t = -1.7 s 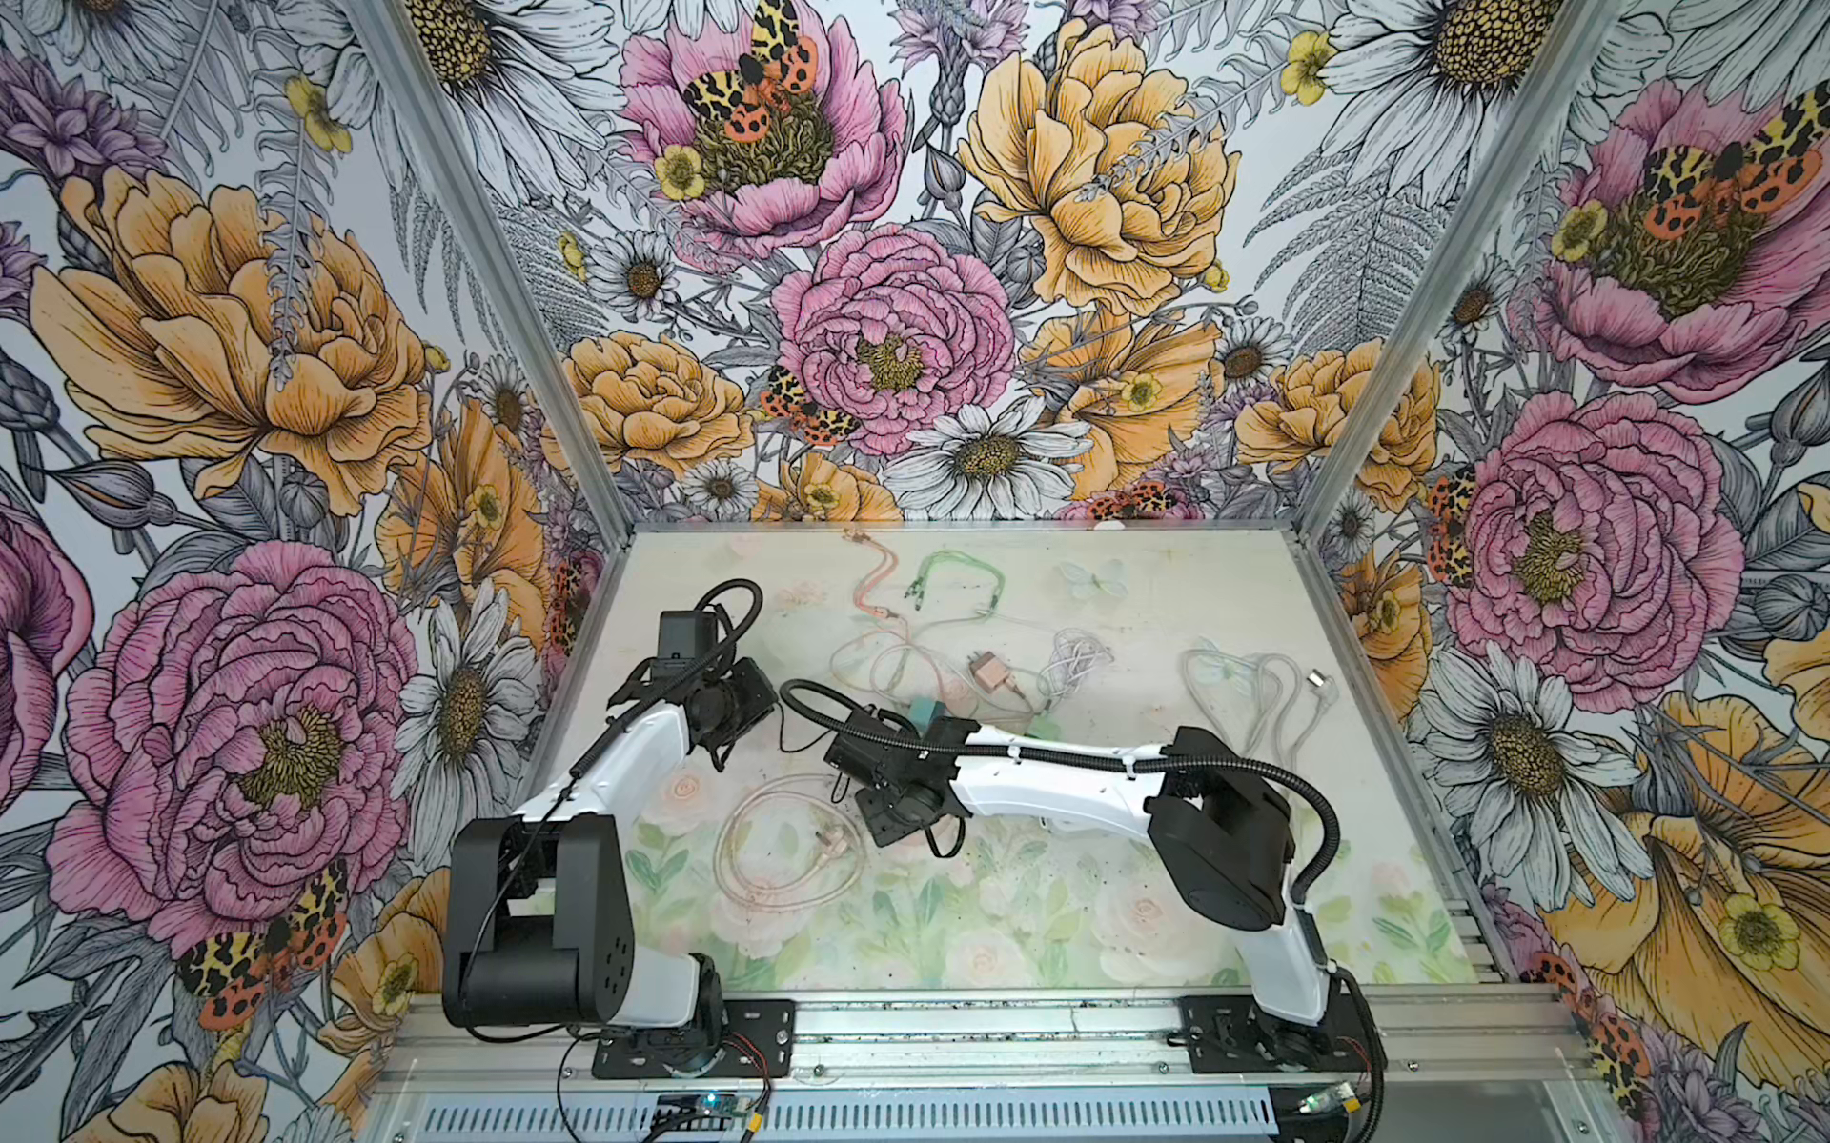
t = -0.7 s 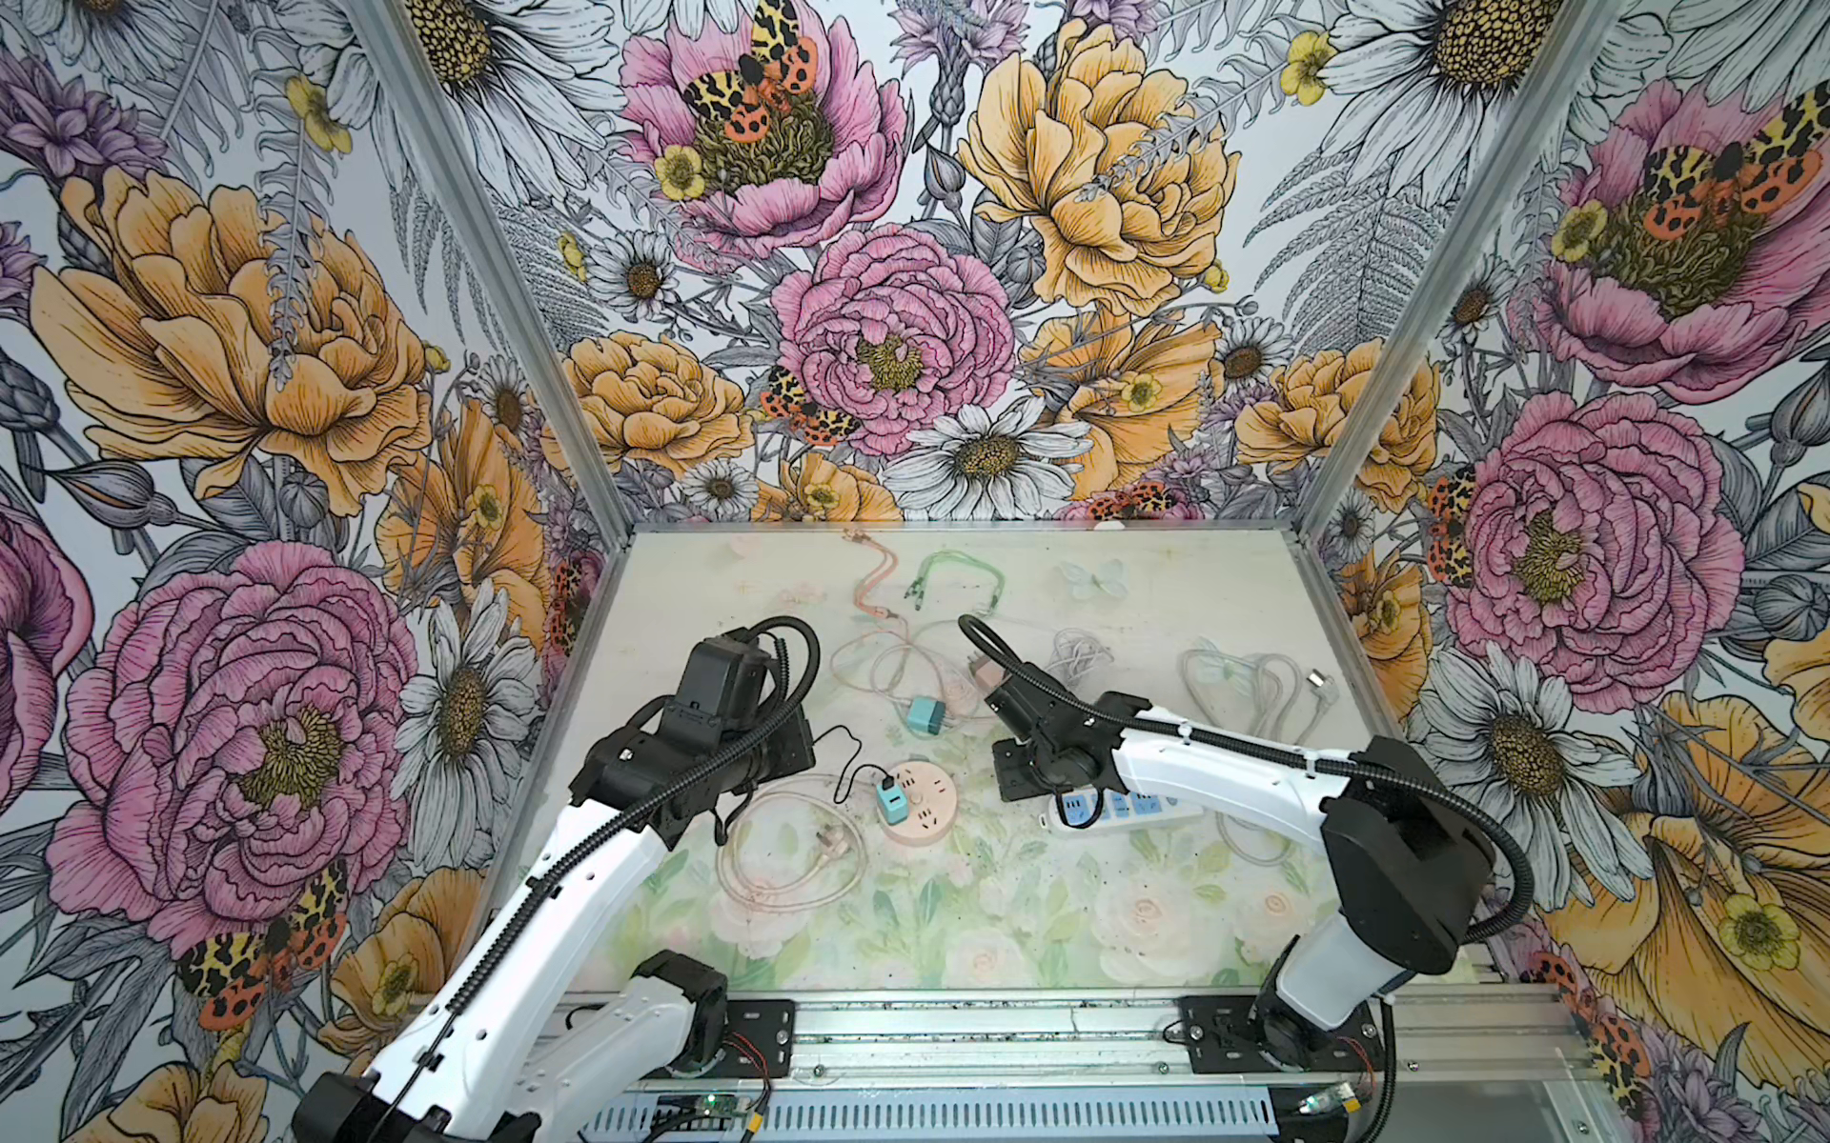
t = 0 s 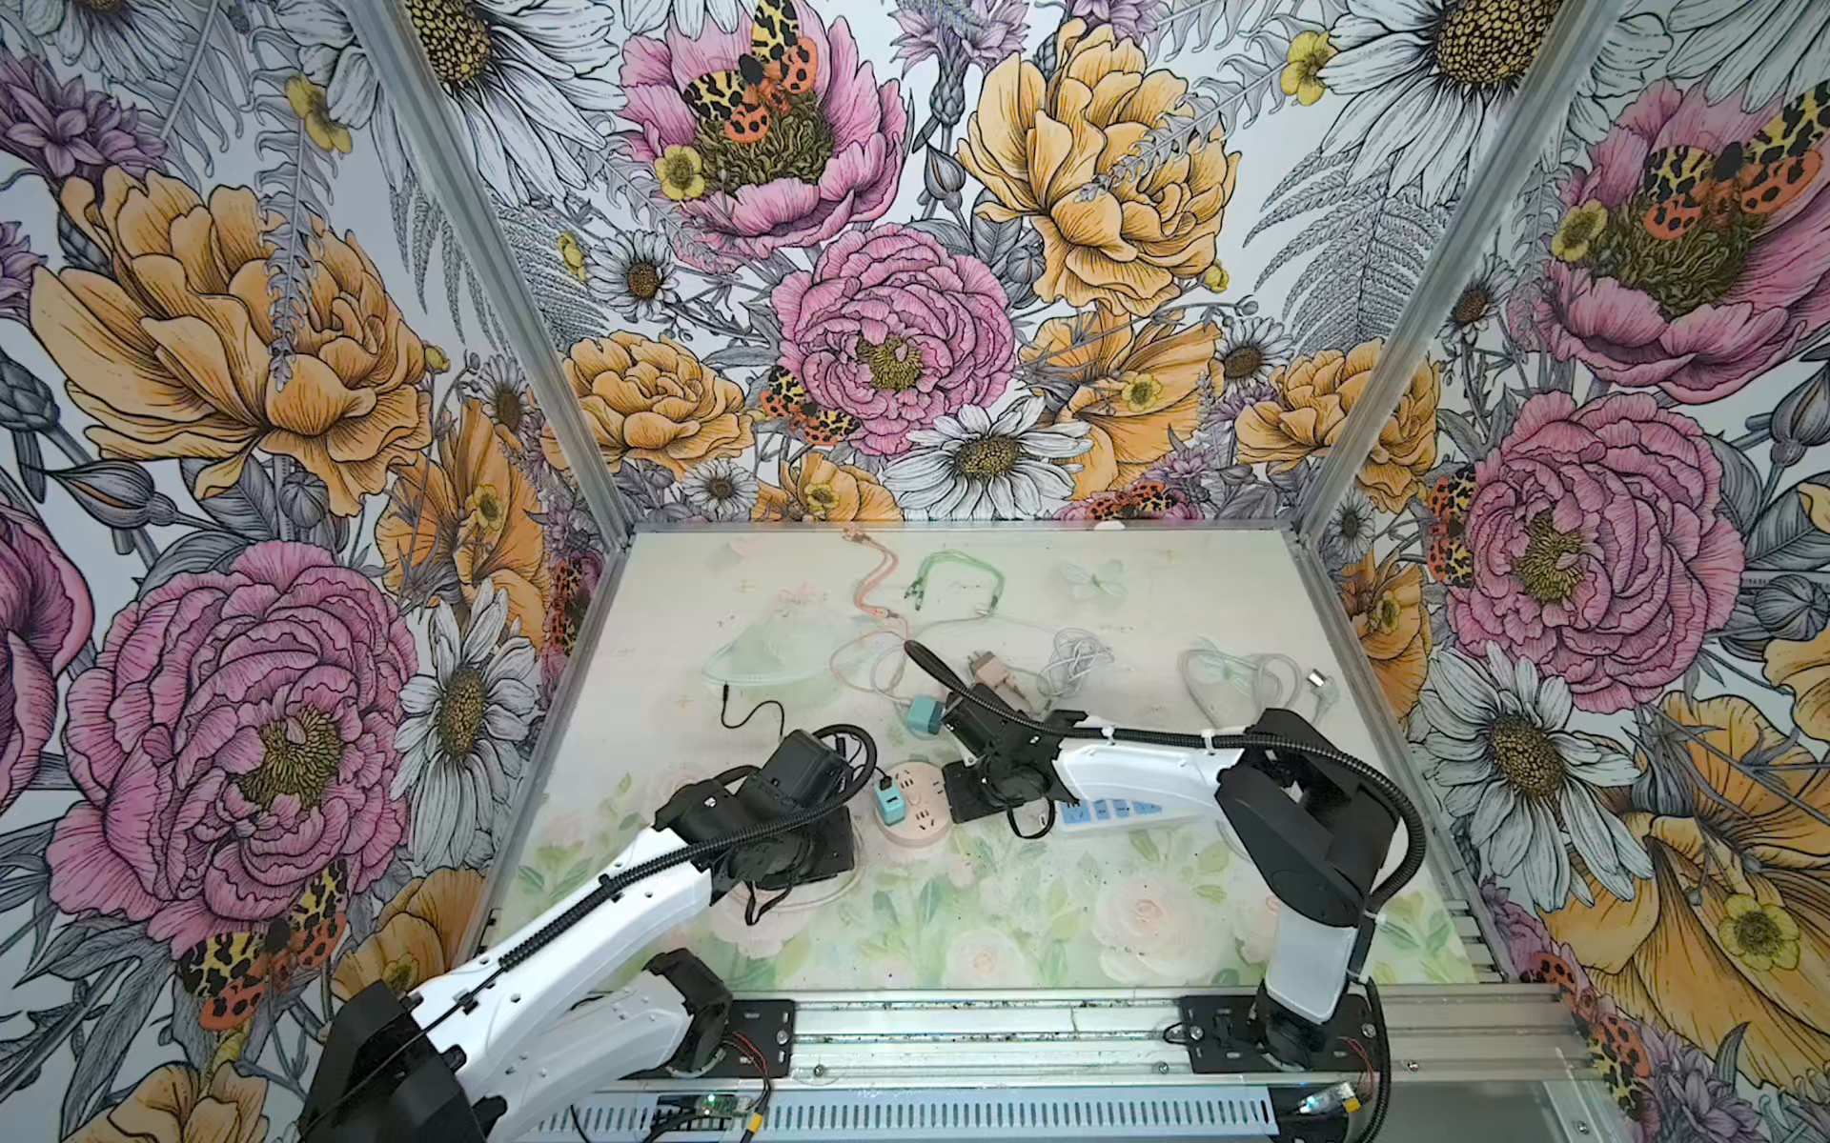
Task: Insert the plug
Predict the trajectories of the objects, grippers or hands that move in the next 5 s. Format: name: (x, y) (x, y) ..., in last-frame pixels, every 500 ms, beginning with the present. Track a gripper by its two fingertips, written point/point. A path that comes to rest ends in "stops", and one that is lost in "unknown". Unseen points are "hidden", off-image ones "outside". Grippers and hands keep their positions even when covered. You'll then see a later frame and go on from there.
teal charger with black cable: (889, 803) hidden hidden hidden (849, 812) stops
left gripper: (821, 872)/(849, 857) (821, 888)/(852, 872) (819, 903)/(853, 885) (792, 896)/(828, 872) (790, 861)/(827, 836) (852, 762)/(892, 747) (898, 701)/(943, 691) (902, 717)/(951, 705) stops
right gripper: (955, 814)/(946, 780) (946, 828)/(938, 792) (939, 839)/(931, 802) (960, 823)/(953, 784) (985, 796)/(981, 756) (1028, 747)/(1024, 707) (1071, 709)/(1065, 669) (1085, 703)/(1080, 663) stops

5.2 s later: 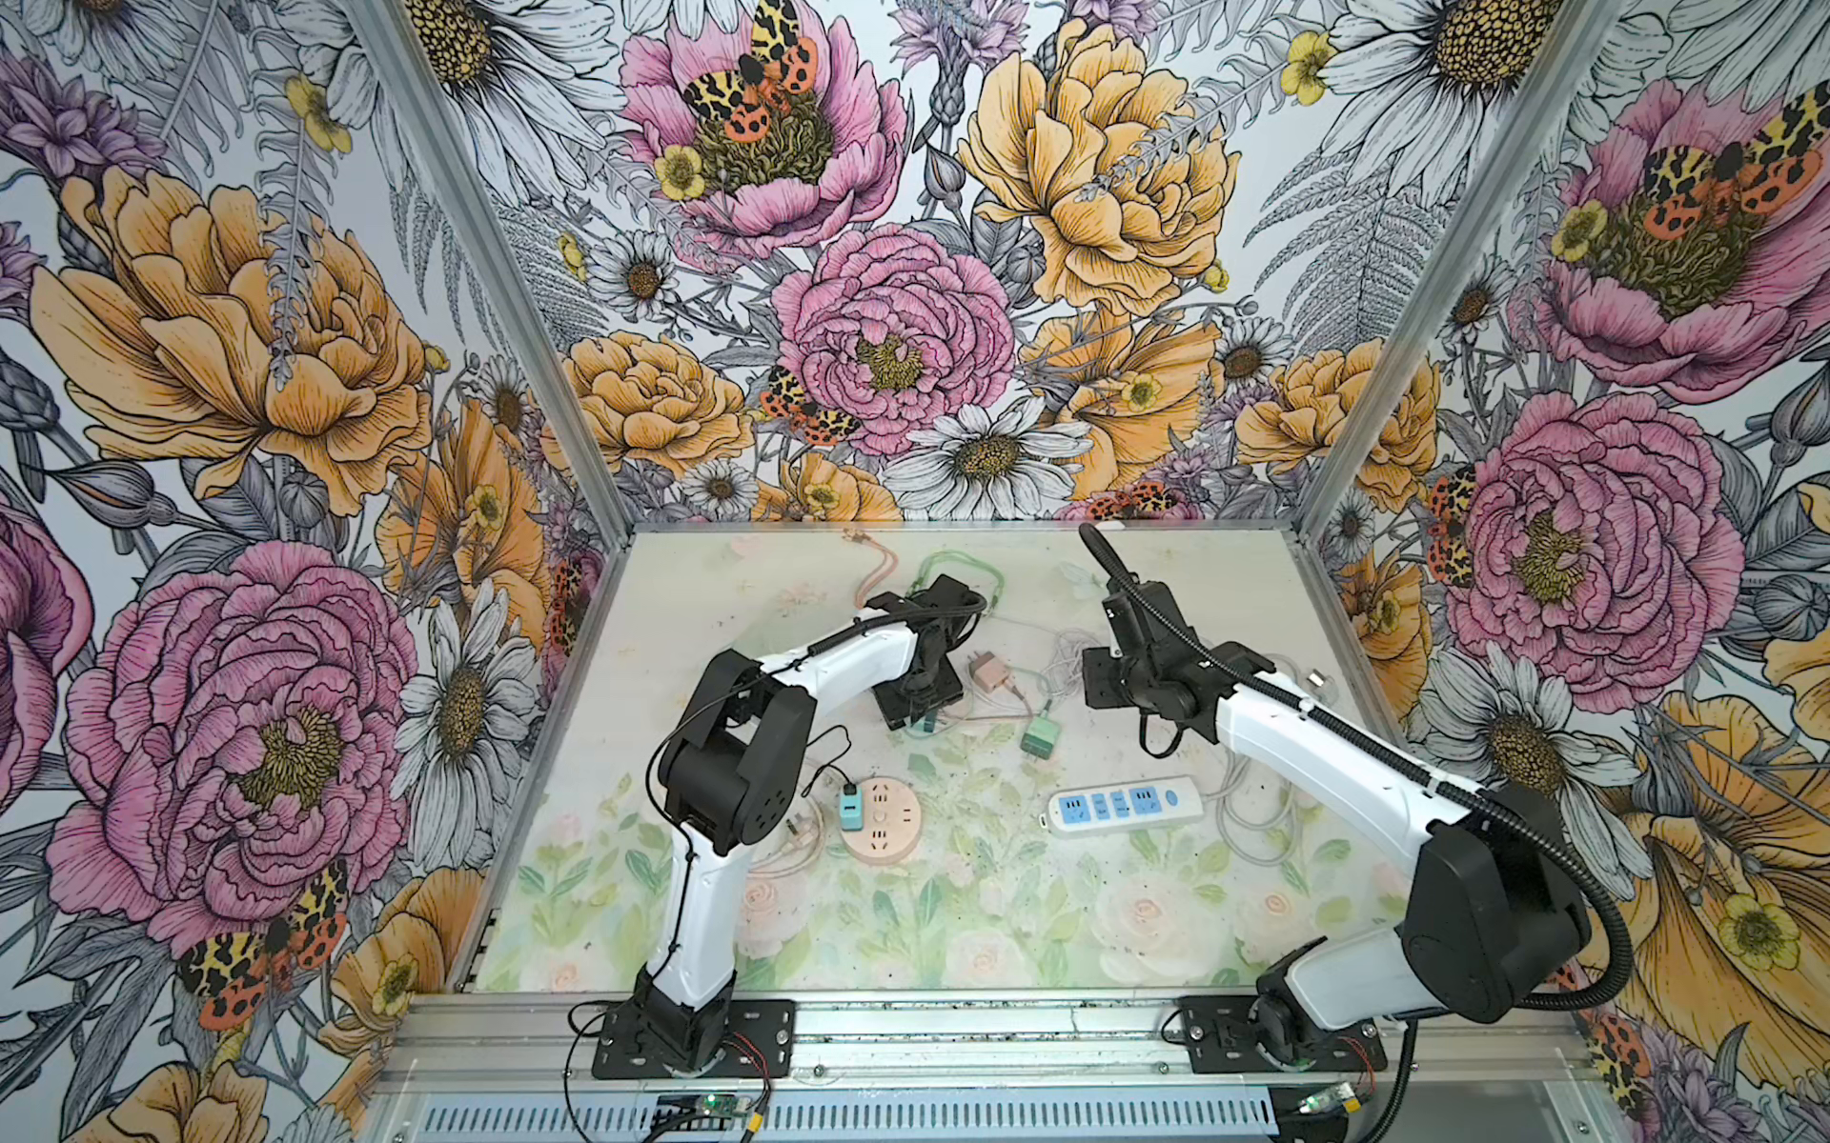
teal cube plug: (918, 714) hidden hidden hidden (909, 714) hidden hidden (966, 809) stops
left gripper: (901, 726)/(946, 700) (896, 724)/(941, 708) (889, 722)/(933, 719) (884, 720)/(926, 728) (886, 718)/(926, 726) (880, 711)/(920, 719) (922, 774)/(962, 789) (925, 776)/(976, 793) (849, 706)/(906, 702) (826, 670)/(881, 646) (835, 666)/(885, 641)
right gripper: (1089, 706)/(1084, 666) (1091, 708)/(1086, 668) (1093, 712)/(1089, 672) (1095, 715)/(1092, 675) (1098, 717)/(1092, 677) (1098, 715)/(1094, 675) (1096, 714)/(1093, 674) (1091, 712)/(1088, 672) (1060, 701)/(1049, 665) (1041, 695)/(1027, 659) (1053, 688)/(1038, 651)

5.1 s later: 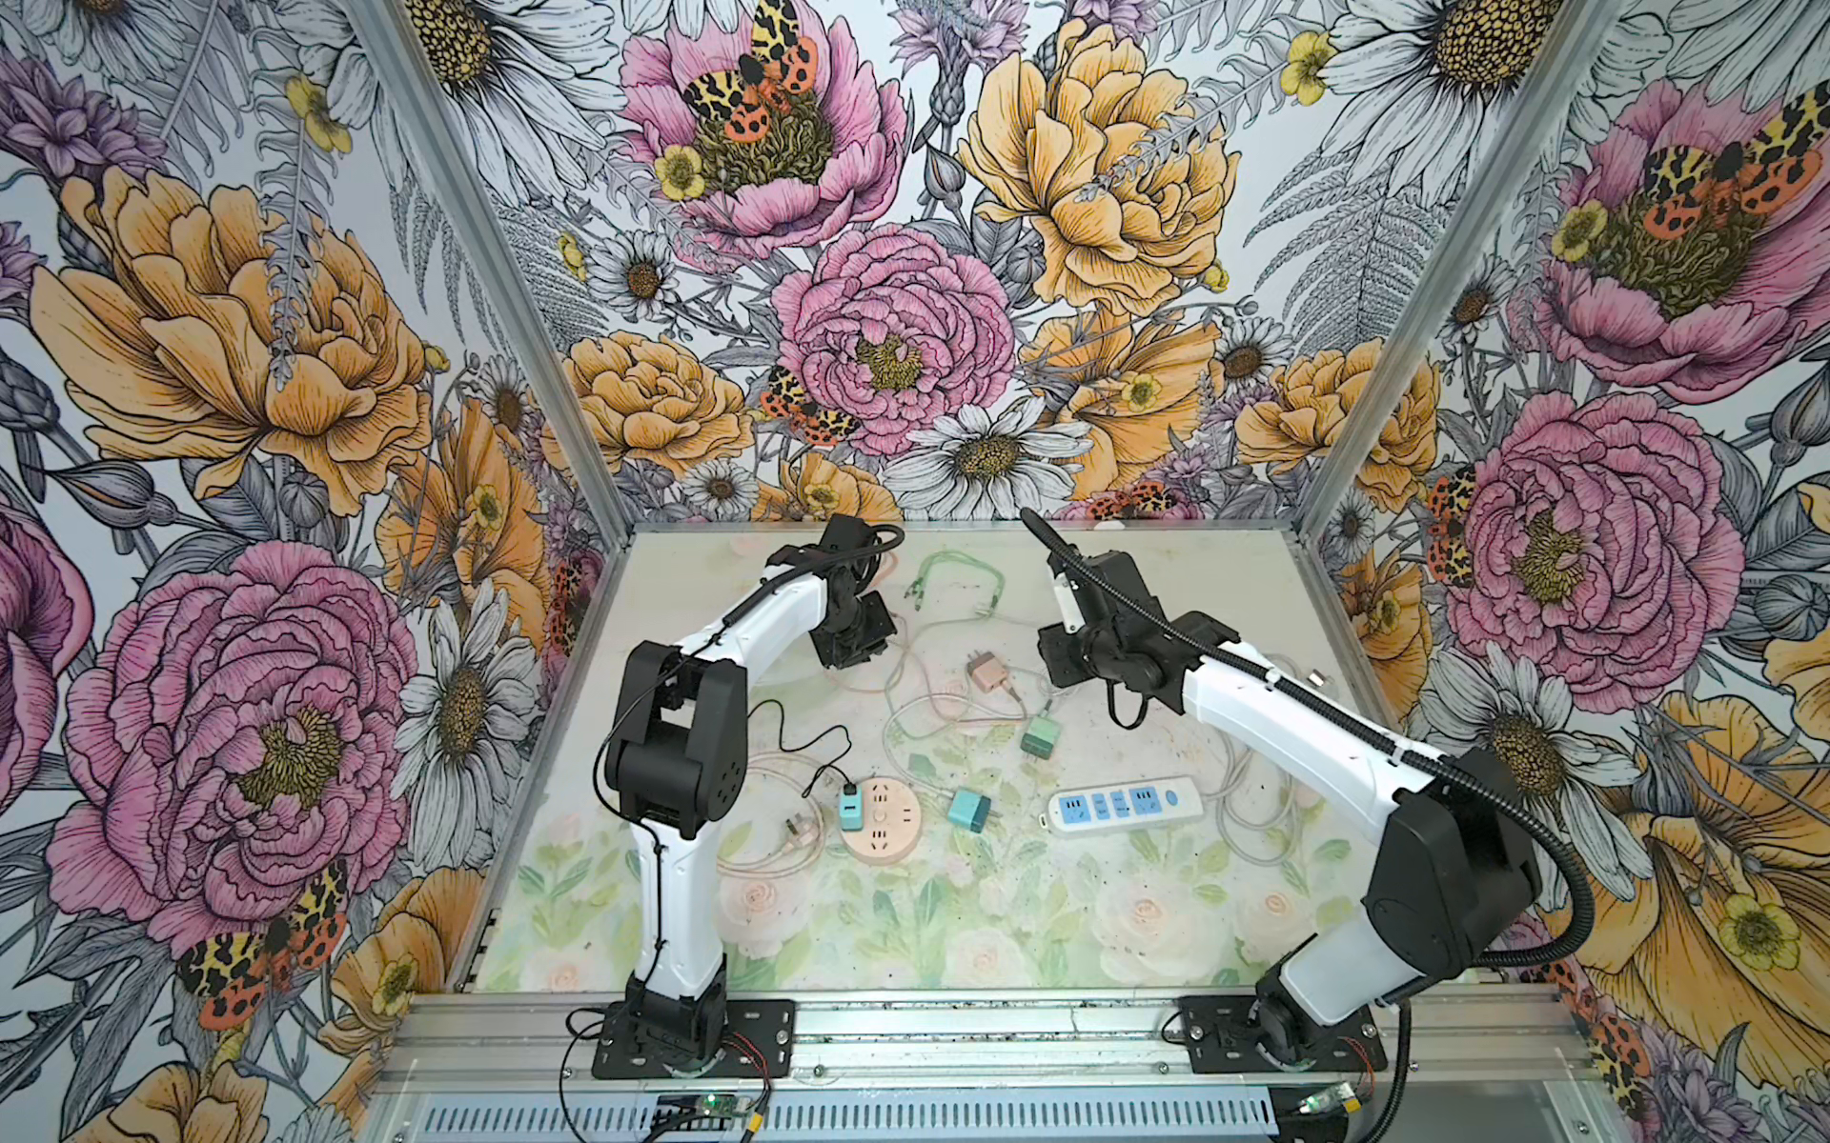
left gripper: (838, 666)/(886, 643) (843, 657)/(895, 626) (835, 657)/(878, 623) (850, 668)/(885, 639) (869, 666)/(908, 641) (883, 681)/(929, 668) (874, 708)/(921, 705) (849, 714)/(899, 709) (834, 711)/(885, 700) stops
right gripper: (1058, 686)/(1044, 649) (1067, 683)/(1052, 646) (1067, 683)/(1049, 646) (1068, 686)/(1050, 649) (1066, 696)/(1049, 660) (1055, 710)/(1038, 676) (1028, 741)/(1008, 708) (992, 762)/(966, 730) (983, 751)/(956, 720) (991, 747)/(964, 714) (1001, 727)/(978, 693)

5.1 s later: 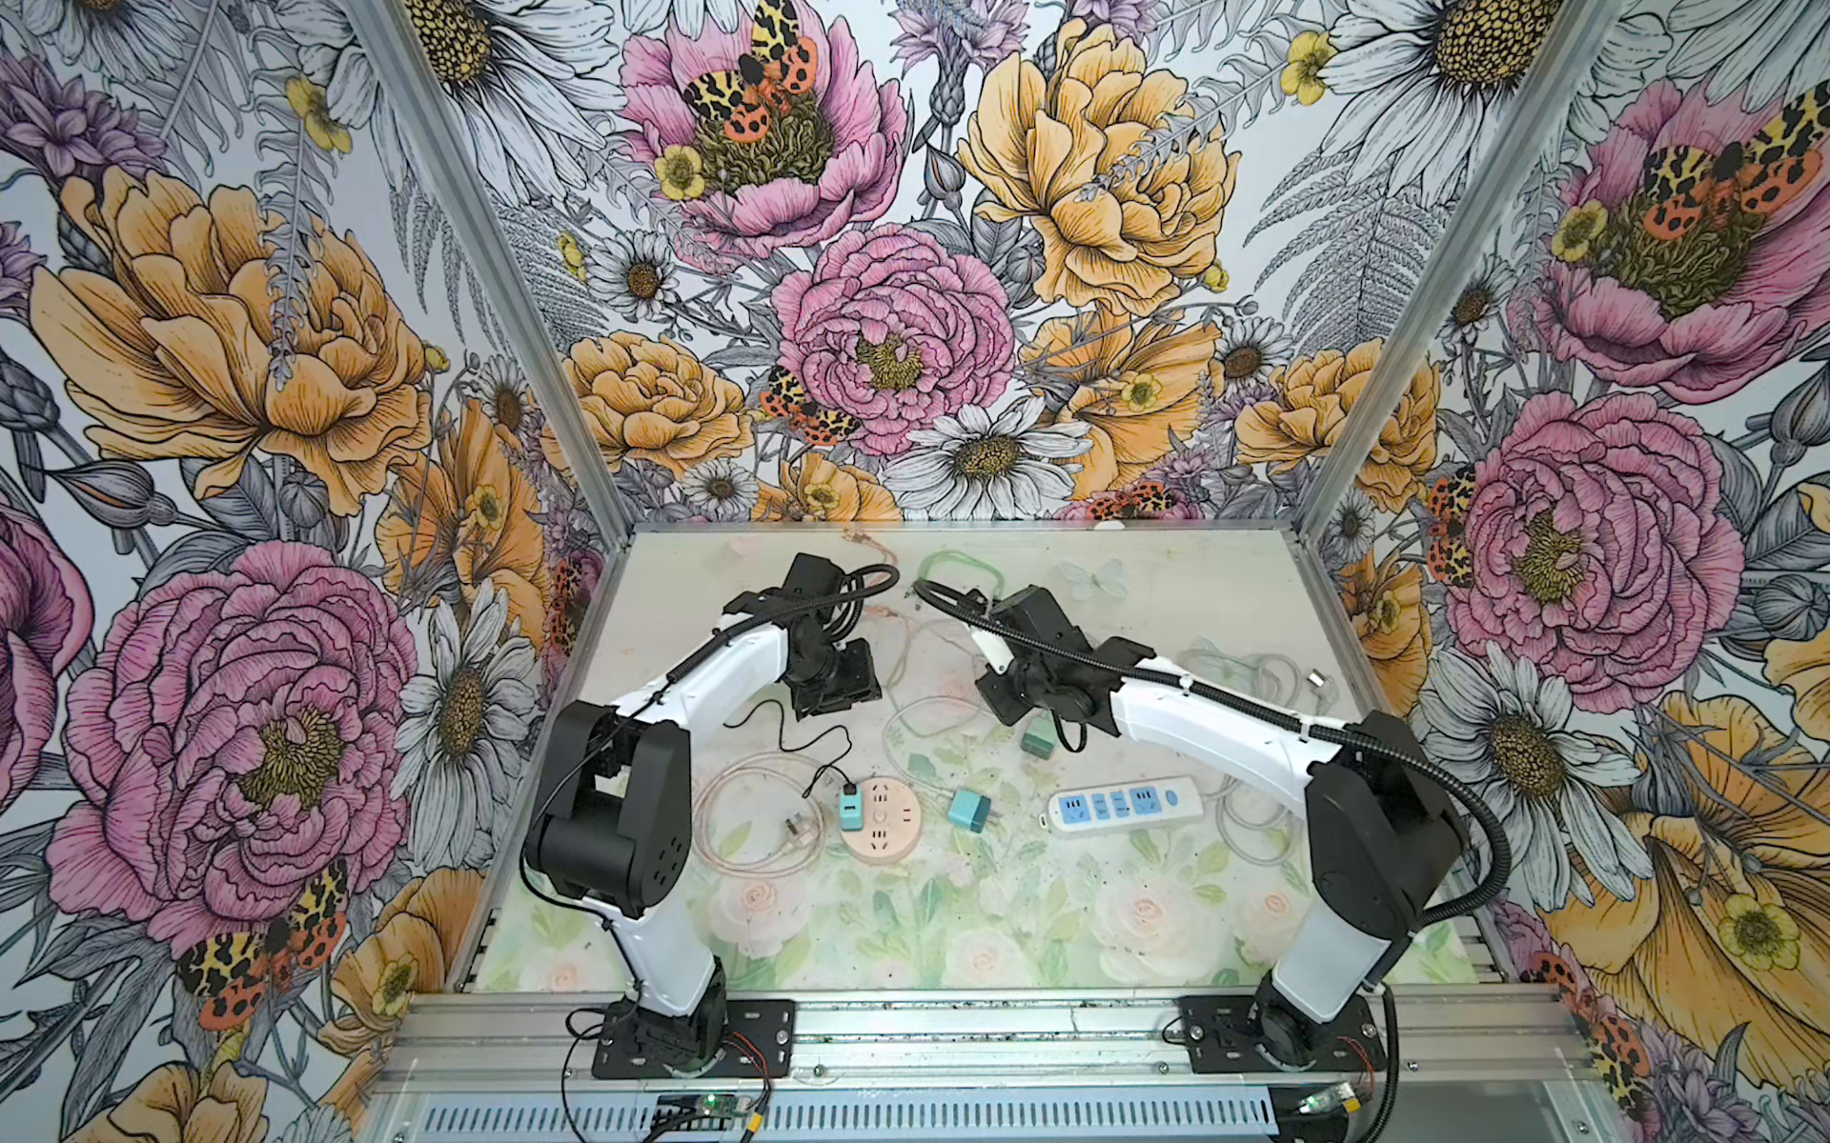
left gripper: (826, 712)/(875, 694) (892, 703)/(929, 686) (975, 712)/(1001, 686) (1002, 727)/(1028, 696) (1014, 734)/(1040, 700) stops
right gripper: (1004, 723)/(981, 689) (1044, 672)/(1026, 637) (1049, 666)/(1038, 632) (1044, 667)/(1035, 633) (1042, 662)/(1033, 628) (1044, 652)/(1035, 620) (1051, 652)/(1044, 619) (1055, 652)/(1049, 617) (1059, 650)/(1055, 616) stops

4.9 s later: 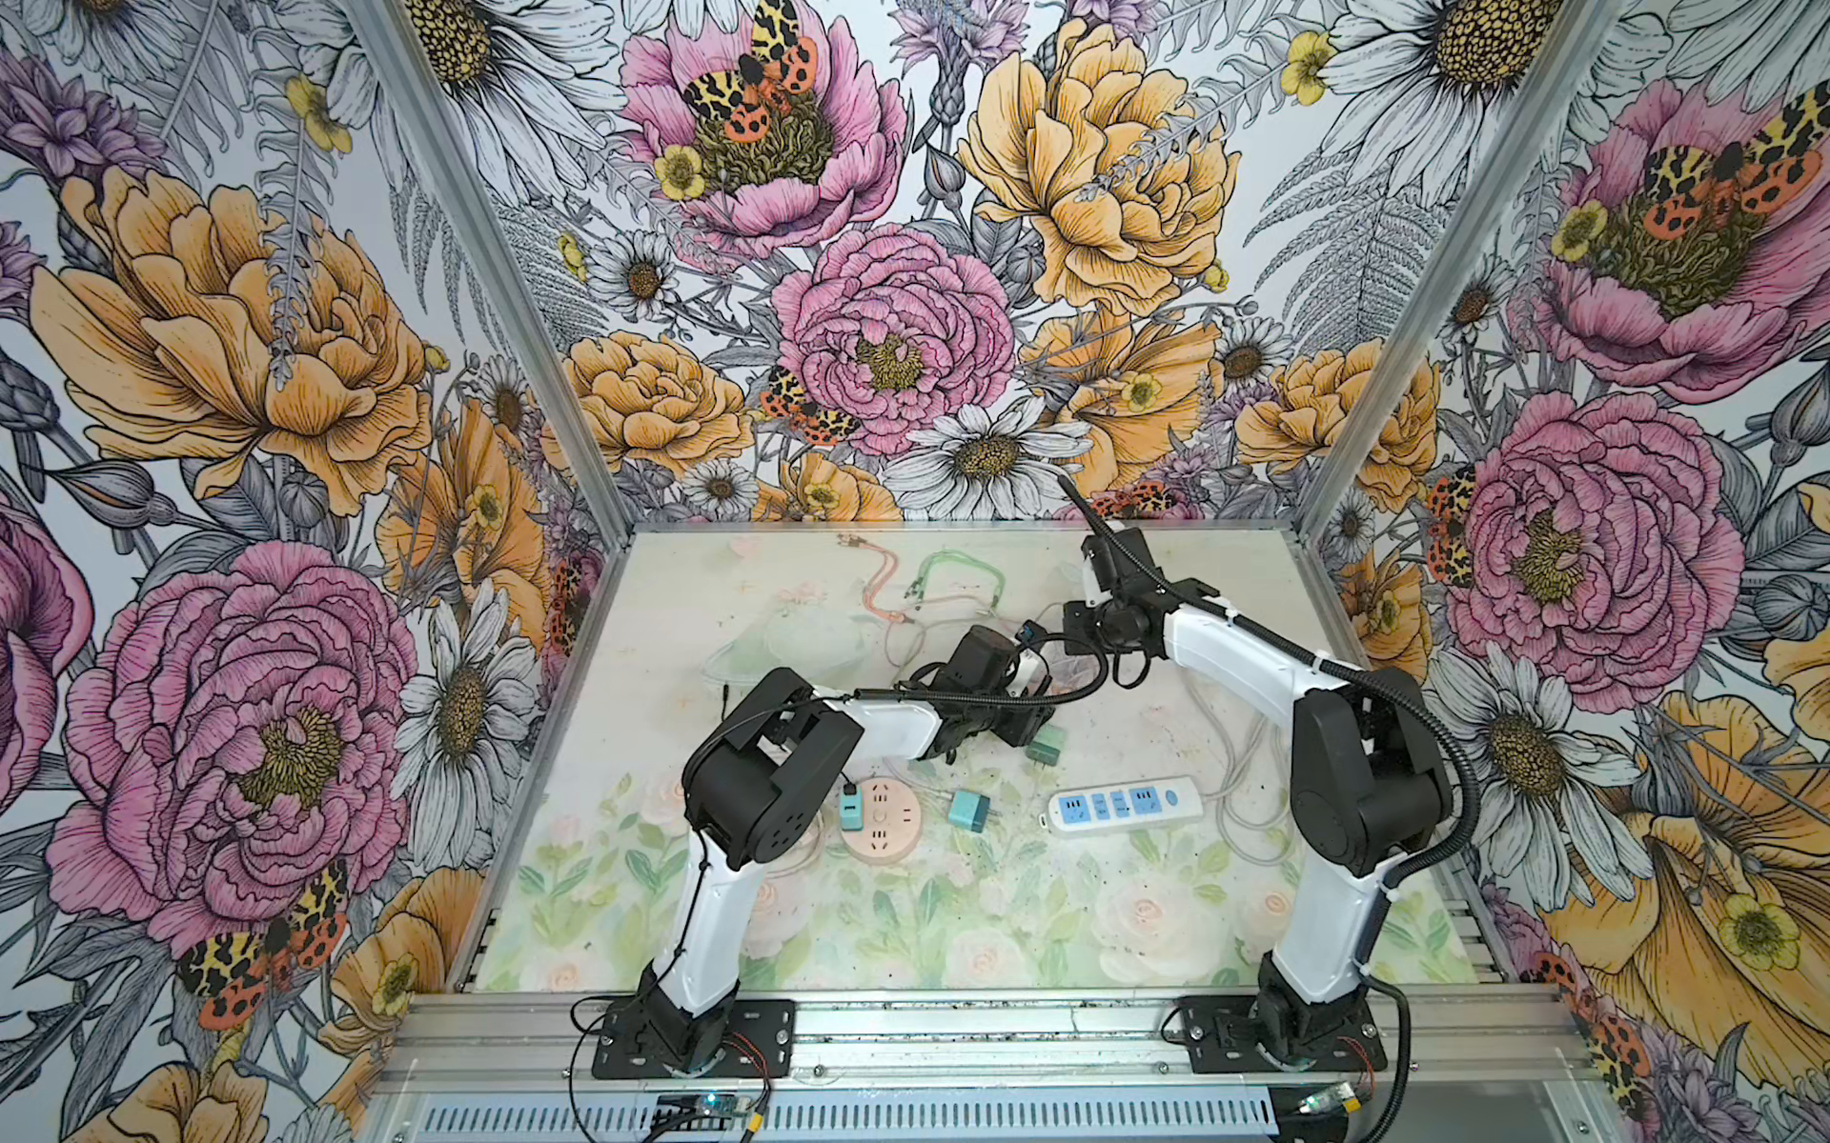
pink cube plug: hidden hidden hidden hidden hidden hidden (1015, 684) (999, 645) (1004, 661) (1016, 678) (1021, 677)
left gripper: (1021, 743)/(1049, 712) (1009, 743)/(1041, 712) (1012, 749)/(1043, 718) (1010, 742)/(1041, 714) (1006, 737)/(1037, 709) (1007, 731)/(1035, 706) (1000, 696)/(1016, 678) (990, 660)/(994, 645) (995, 675)/(996, 660) (1010, 689)/(1007, 675) (1014, 689)/(1011, 674)
right gripper: (1069, 654)/(1067, 620) (1069, 654)/(1067, 620) (1071, 658)/(1068, 624) (1068, 660)/(1064, 626) (1067, 661)/(1062, 627) (1070, 656)/(1065, 622) (1064, 652)/(1065, 621) (1040, 678)/(1061, 658) (1029, 683)/(1046, 660) (1023, 669)/(1034, 647) (1018, 675)/(1030, 655)

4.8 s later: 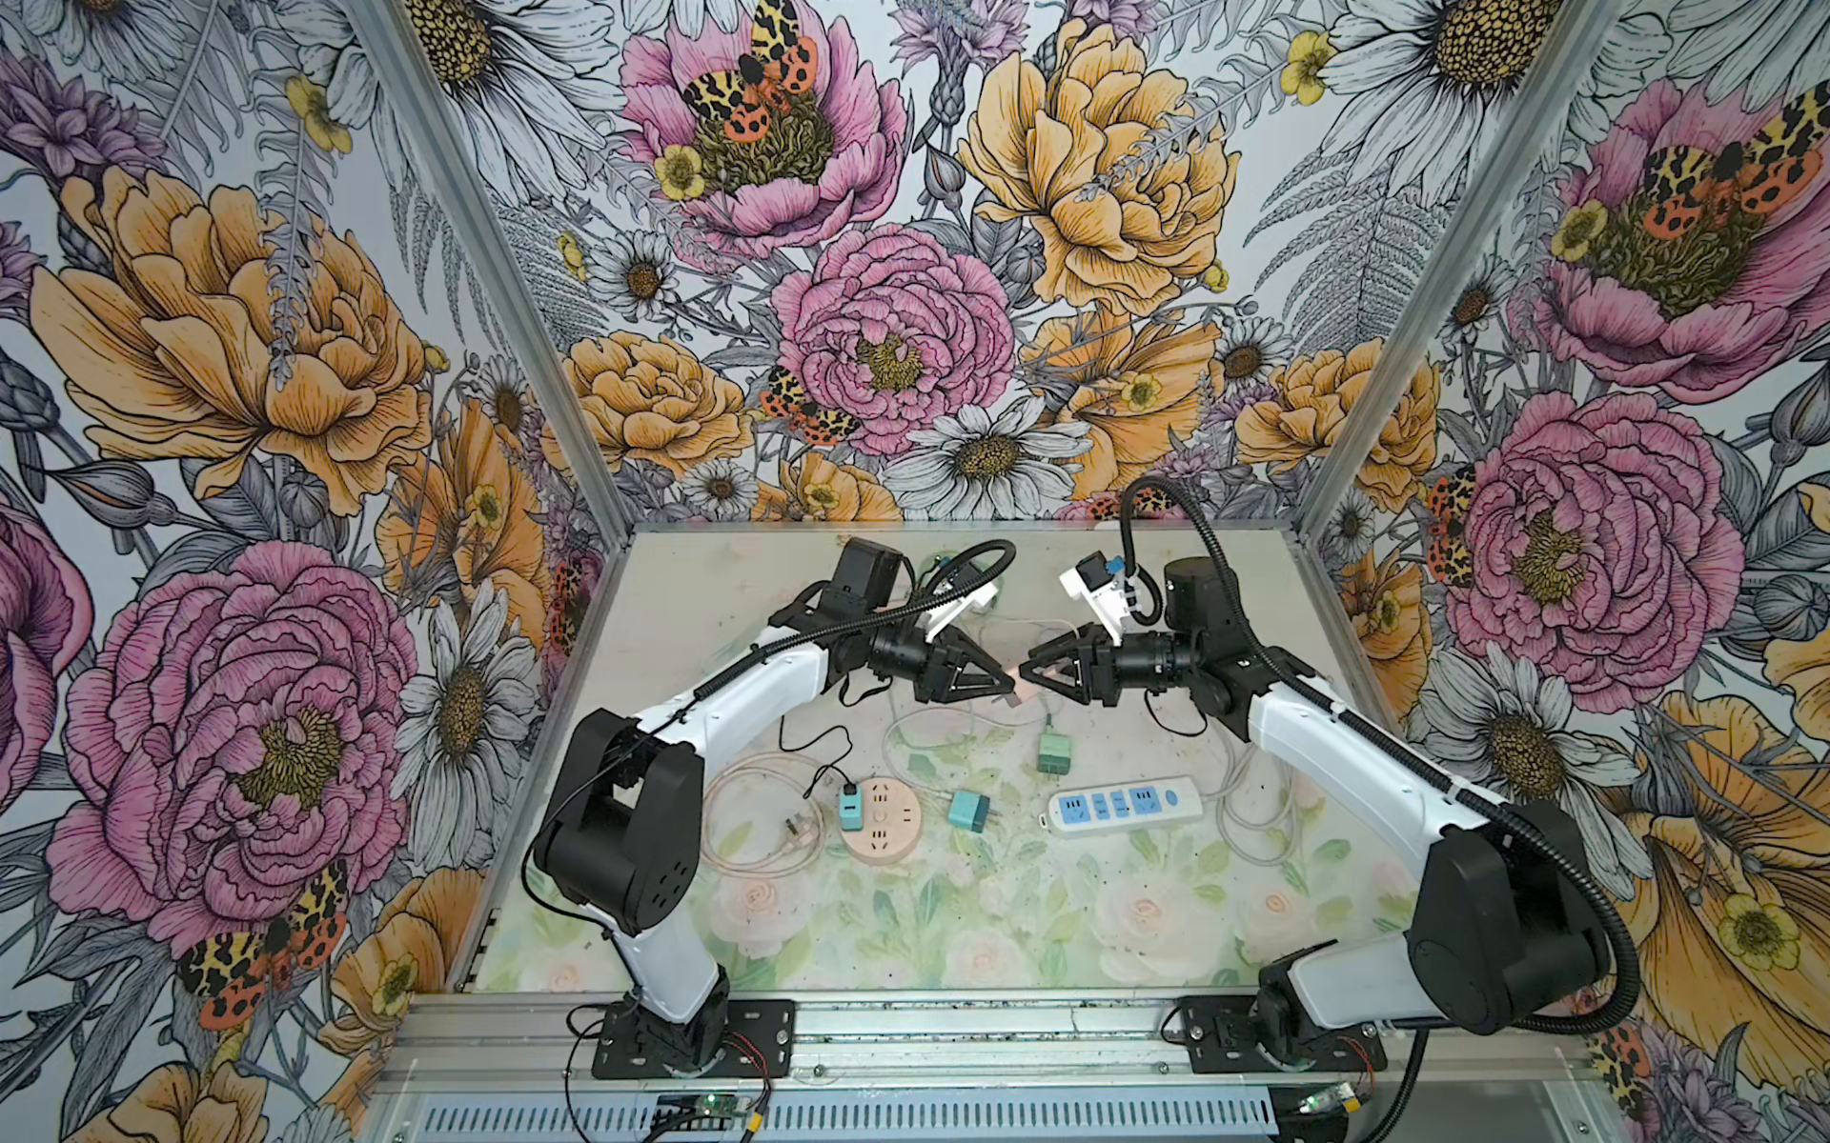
pink cube plug: (1021, 683) (1021, 666) (1040, 663) (1067, 659) (1087, 661) (1096, 661) (1098, 660) (1107, 657) (1135, 663) (1151, 673) (1158, 677)
pink charging cable: (904, 634) (904, 634) (904, 634) (904, 634) (904, 634) (904, 634) (904, 634) (904, 634) (966, 600) (1071, 557) (1124, 543)
left gripper: (1015, 692)/(1012, 677) (1012, 683)/(1009, 669) (990, 685)/(991, 664) (949, 684)/(959, 661) (917, 685)/(934, 664) (888, 691)/(911, 676) (889, 674)/(918, 669) (901, 649)/(926, 640) (1021, 526)/(1038, 520) (1075, 503)/(1092, 497) (1107, 494)/(1124, 486)
right gripper: (1018, 672)/(1029, 652) (1018, 683)/(1032, 663) (1037, 680)/(1052, 661) (1064, 674)/(1081, 658) (1082, 677)/(1099, 662) (1090, 678)/(1107, 664) (1092, 677)/(1109, 663) (1101, 674)/(1118, 660) (1127, 677)/(1144, 666) (1143, 687)/(1160, 676) (1152, 692)/(1170, 680)

